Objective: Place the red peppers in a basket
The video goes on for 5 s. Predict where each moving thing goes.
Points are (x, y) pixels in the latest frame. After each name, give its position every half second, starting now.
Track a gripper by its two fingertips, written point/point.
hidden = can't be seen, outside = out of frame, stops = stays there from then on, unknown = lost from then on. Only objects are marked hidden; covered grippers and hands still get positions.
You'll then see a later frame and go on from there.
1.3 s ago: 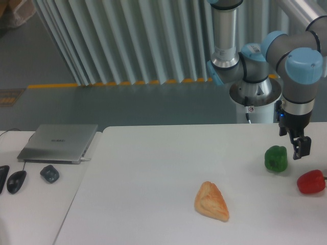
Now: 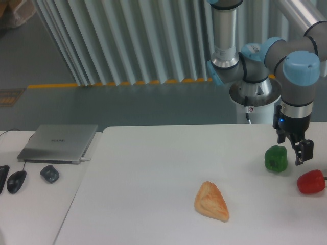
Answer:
gripper: (299, 163)/(281, 143) (297, 166)/(274, 149) (314, 183)/(297, 161) (323, 187)/(308, 164) (322, 190)/(308, 166) (322, 194)/(308, 170) (320, 185)/(316, 178) (322, 175)/(321, 173) outside outside outside

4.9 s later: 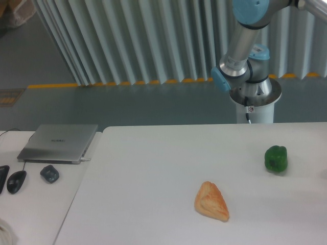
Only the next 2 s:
gripper: outside outside outside outside (295, 175)/(281, 153)

